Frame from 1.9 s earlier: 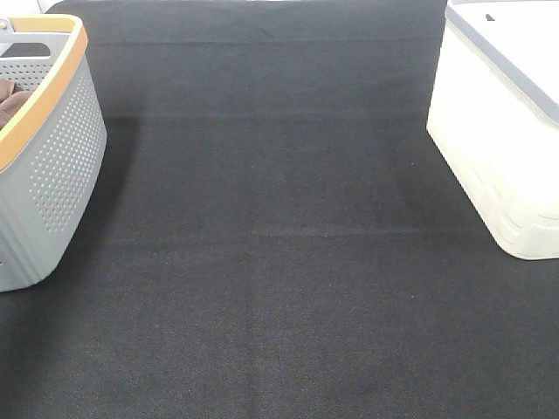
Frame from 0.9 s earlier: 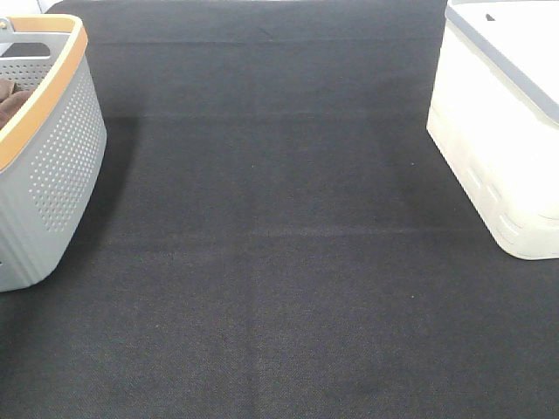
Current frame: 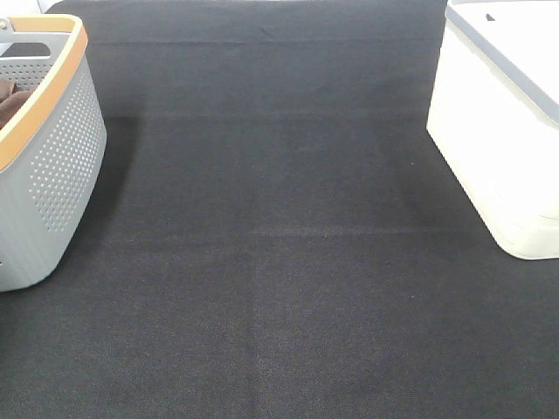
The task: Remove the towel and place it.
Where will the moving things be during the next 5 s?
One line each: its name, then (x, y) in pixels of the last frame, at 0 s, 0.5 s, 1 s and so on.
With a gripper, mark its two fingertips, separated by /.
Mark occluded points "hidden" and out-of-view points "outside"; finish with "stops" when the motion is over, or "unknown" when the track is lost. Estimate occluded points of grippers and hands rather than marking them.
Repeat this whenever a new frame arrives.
brown towel: (10, 109) (10, 109) (10, 109) (10, 109) (12, 102) (15, 81) (24, 51) (57, 48) (89, 66) (121, 86) (160, 103)
right gripper: outside outside outside outside outside outside outside (519, 47)/(524, 10) (430, 55)/(430, 20) (334, 63)/(329, 31) (254, 67)/(244, 37)

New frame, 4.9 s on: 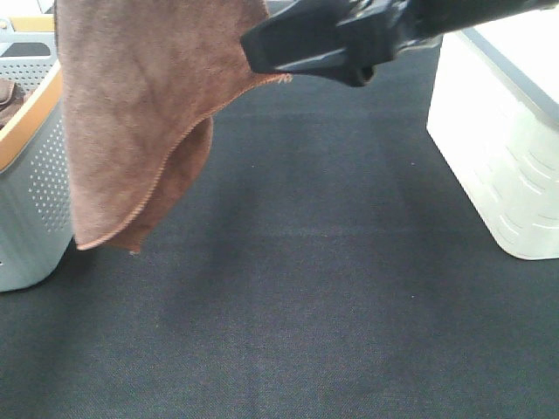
brown towel: (148, 103) (227, 105) (178, 106) (204, 101) (217, 104) (230, 108) (244, 112) (257, 116) (271, 119) (282, 133) (288, 176)
left gripper: outside outside outside outside outside outside outside outside outside (148, 114)/(156, 110) (146, 191)/(154, 187)
right gripper: (252, 70)/(242, 40) (267, 48)/(258, 20) (271, 43)/(264, 15) (259, 57)/(252, 31) (283, 67)/(278, 45) (307, 77)/(305, 60) (331, 88)/(332, 74) (355, 98)/(359, 89) (378, 109)/(386, 104) (399, 131)/(408, 129) (407, 193)/(416, 190)

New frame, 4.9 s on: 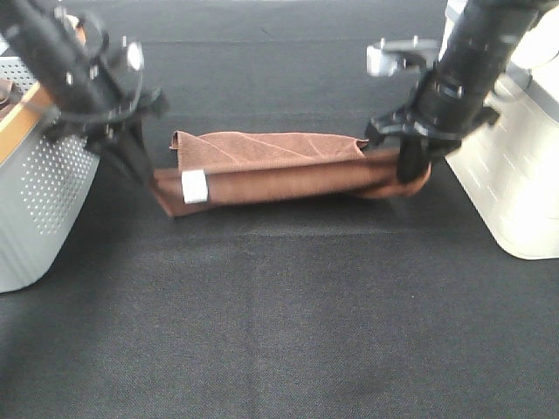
brown towel: (286, 171) (293, 189) (298, 207) (301, 219) (301, 224) (301, 225) (302, 226) (302, 226) (303, 225) (301, 224) (294, 234)
left gripper: (145, 184)/(153, 180) (148, 210)/(157, 207) (152, 247)/(162, 244) (131, 293)/(140, 291) (100, 311)/(109, 310) (136, 306)/(145, 303) (164, 302)/(172, 297) (180, 299)/(188, 295) (196, 296)/(205, 292) (193, 298)/(202, 295) (155, 320)/(166, 314)
right gripper: (403, 181)/(412, 178) (417, 227)/(426, 223) (433, 266)/(442, 262) (449, 277)/(458, 273) (455, 280)/(468, 275) (453, 281)/(476, 275) (451, 282)/(481, 275) (451, 282)/(480, 275) (451, 282)/(480, 276) (450, 282)/(479, 276) (447, 287)/(477, 281)

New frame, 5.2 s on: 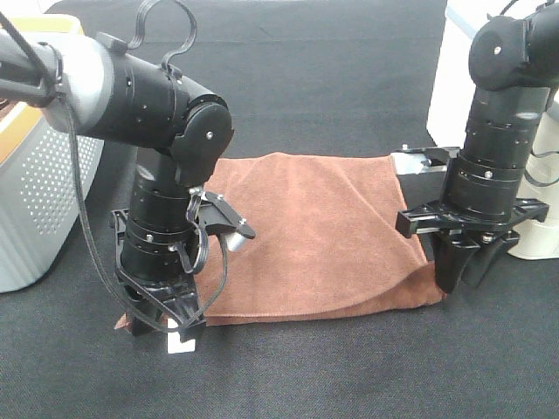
brown towel: (290, 243) (301, 259) stops
left gripper: (135, 333)/(148, 326) (153, 345)/(177, 331) (159, 317)/(180, 304) (158, 284)/(175, 271) (63, 216)/(77, 205) outside outside outside outside outside outside
right gripper: (445, 291)/(475, 285) (452, 299)/(487, 294) (444, 281)/(488, 275) (439, 262)/(491, 255) (506, 250)/(526, 244) outside outside outside outside outside outside

